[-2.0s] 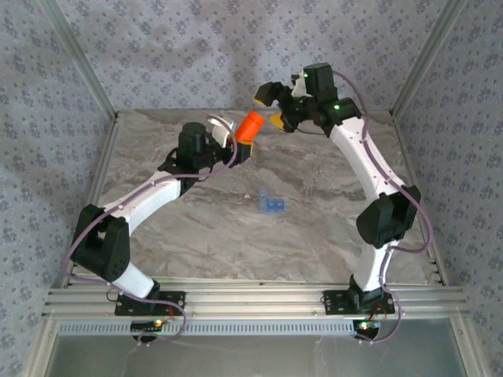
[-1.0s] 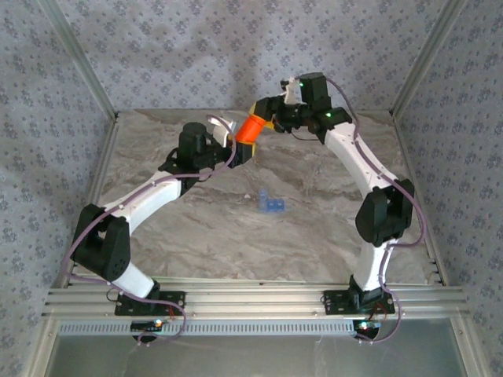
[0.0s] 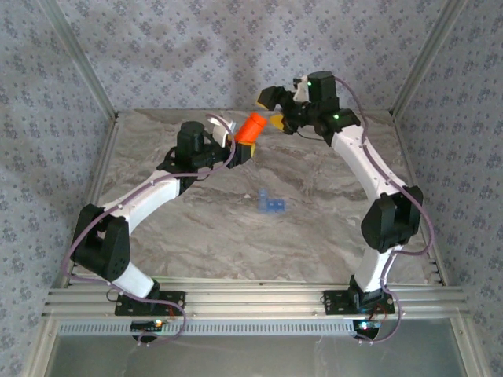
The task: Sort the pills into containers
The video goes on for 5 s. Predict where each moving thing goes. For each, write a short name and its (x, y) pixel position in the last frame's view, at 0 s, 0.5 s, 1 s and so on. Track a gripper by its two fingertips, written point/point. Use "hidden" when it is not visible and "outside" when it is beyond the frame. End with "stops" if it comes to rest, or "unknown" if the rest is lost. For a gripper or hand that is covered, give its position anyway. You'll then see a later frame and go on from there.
robot's left gripper: (244, 139)/(253, 146) (245, 139)/(254, 146) (246, 137)/(255, 143) (246, 133)/(255, 138) (244, 137)/(254, 144) (246, 138)/(256, 146) (246, 138)/(255, 144) (250, 131)/(258, 137) (242, 133)/(252, 139) (245, 137)/(255, 144) (246, 137)/(255, 144)
robot's right gripper: (257, 101)/(270, 119) (250, 109)/(259, 121) (251, 108)/(258, 115) (254, 98)/(265, 108) (260, 98)/(274, 117) (251, 110)/(262, 124) (254, 111)/(261, 120) (255, 102)/(262, 108) (269, 96)/(281, 115) (254, 105)/(267, 123) (256, 110)/(263, 120)

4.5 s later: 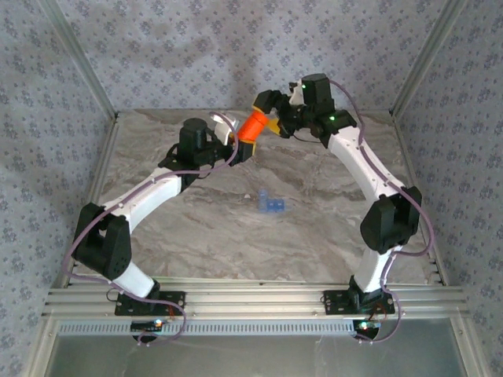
orange pill bottle: (249, 130) (250, 127) (252, 125) (253, 122) (252, 127) (253, 130) (254, 130) (256, 132) (258, 127) (259, 123) (255, 122)
orange bottle cap: (260, 117) (261, 113) (263, 109) (264, 105) (263, 113) (265, 117) (266, 117) (268, 119) (271, 113) (273, 108) (269, 108)
robot's left gripper: (245, 137)/(255, 144) (246, 137)/(255, 144) (251, 132)/(259, 138) (251, 128)/(259, 134) (247, 133)/(257, 140) (248, 133)/(258, 141) (250, 134)/(259, 142) (250, 136)/(260, 143) (255, 131)/(264, 138) (258, 126)/(266, 133) (251, 128)/(261, 136)
robot's right gripper: (254, 105)/(267, 123) (256, 110)/(263, 120) (261, 103)/(266, 109) (261, 96)/(267, 103) (269, 90)/(283, 109) (252, 109)/(267, 127) (255, 109)/(266, 122) (259, 111)/(267, 121) (264, 103)/(270, 111) (266, 98)/(270, 104) (272, 83)/(283, 100)

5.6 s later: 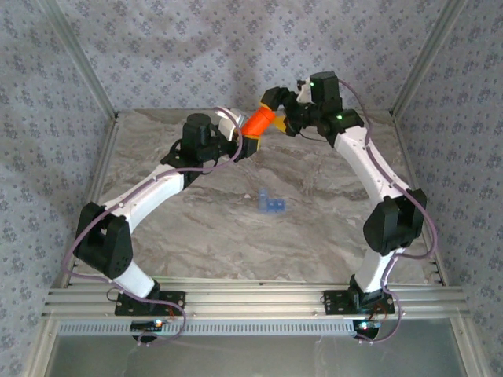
robot's right gripper: (261, 102)/(273, 120) (262, 105)/(269, 116) (264, 99)/(269, 107) (269, 97)/(273, 102) (269, 99)/(273, 104) (272, 90)/(283, 107) (261, 101)/(273, 121) (259, 103)/(269, 120) (260, 107)/(266, 118) (264, 98)/(269, 103) (267, 98)/(271, 102)

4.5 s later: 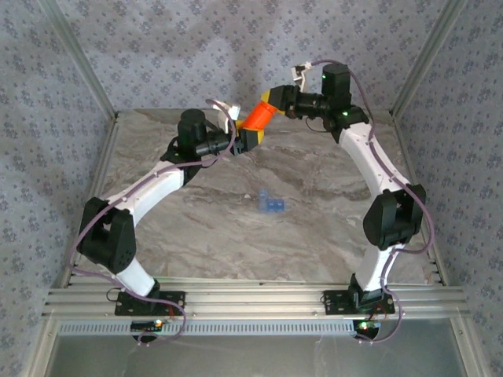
robot's left gripper: (254, 126)/(261, 132) (256, 127)/(263, 132) (255, 128)/(262, 133) (251, 125)/(260, 132) (243, 123)/(254, 130) (246, 128)/(257, 137) (246, 128)/(257, 137) (246, 127)/(256, 133) (253, 121)/(261, 127) (252, 122)/(261, 128) (246, 123)/(256, 130)
robot's right gripper: (264, 98)/(269, 102) (267, 98)/(271, 102) (268, 100)/(272, 106) (263, 97)/(271, 106) (272, 94)/(284, 116) (258, 98)/(271, 120) (261, 106)/(268, 118) (260, 102)/(266, 109) (267, 95)/(271, 100) (266, 96)/(270, 102) (270, 92)/(282, 113)

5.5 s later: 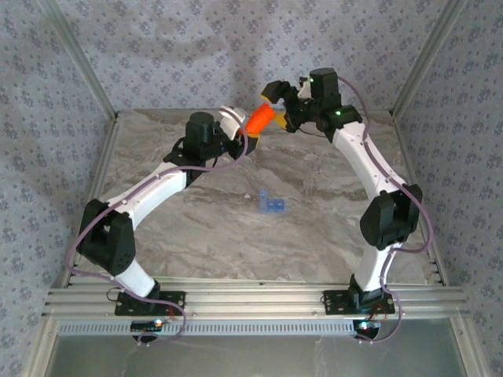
orange pill bottle: (257, 122) (257, 123) (254, 119) (251, 114) (248, 109) (245, 116) (242, 123) (245, 146) (245, 193) (247, 207) (247, 212)
orange bottle cap: (267, 111) (267, 112) (266, 108) (282, 104) (297, 100) hidden hidden (312, 200) stops
robot's left gripper: (247, 126)/(257, 135) (247, 127)/(258, 136) (247, 125)/(256, 131) (254, 118)/(261, 124) (248, 117)/(256, 121) (241, 120)/(250, 125) (239, 130)/(249, 136) (242, 150)/(252, 156) (241, 195)/(251, 203) (240, 208)/(250, 216) (240, 214)/(250, 222)
robot's right gripper: (263, 95)/(275, 117) (262, 103)/(269, 116) (261, 98)/(266, 106) (265, 87)/(271, 89) (290, 92)/(296, 97) (310, 158)/(321, 162) (308, 186)/(320, 189) (300, 191)/(321, 197) (303, 172)/(325, 183) (300, 171)/(322, 182) (294, 173)/(314, 184)

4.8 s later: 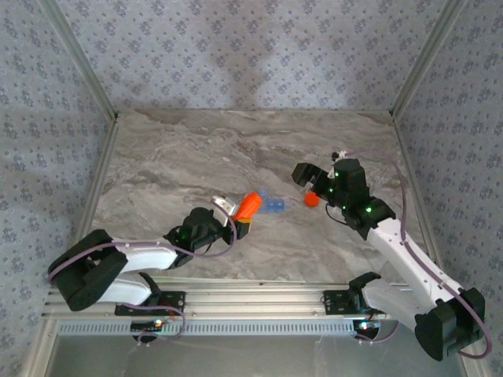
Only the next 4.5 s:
robot's right gripper: (296, 170)/(318, 181) (292, 173)/(311, 184) (293, 165)/(311, 177) (295, 191)/(312, 201) (294, 191)/(310, 201) (294, 192)/(310, 203) (291, 196)/(307, 207) (284, 195)/(299, 205) (286, 197)/(301, 206) (287, 199)/(302, 208)

